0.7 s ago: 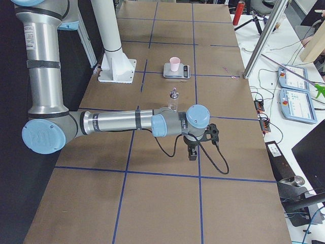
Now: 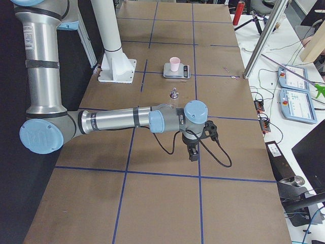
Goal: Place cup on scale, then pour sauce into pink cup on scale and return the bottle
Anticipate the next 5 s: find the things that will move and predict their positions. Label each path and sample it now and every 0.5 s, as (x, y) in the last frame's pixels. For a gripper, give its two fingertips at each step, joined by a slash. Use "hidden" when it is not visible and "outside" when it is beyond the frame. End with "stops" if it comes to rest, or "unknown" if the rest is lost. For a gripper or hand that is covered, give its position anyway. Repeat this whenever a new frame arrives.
robot's right gripper: (186, 141)/(191, 158) (179, 140)/(184, 157) (176, 145)/(181, 160) (174, 148)/(178, 164) (173, 152)/(177, 169) (174, 155)/(177, 171) (174, 156)/(177, 173) stops

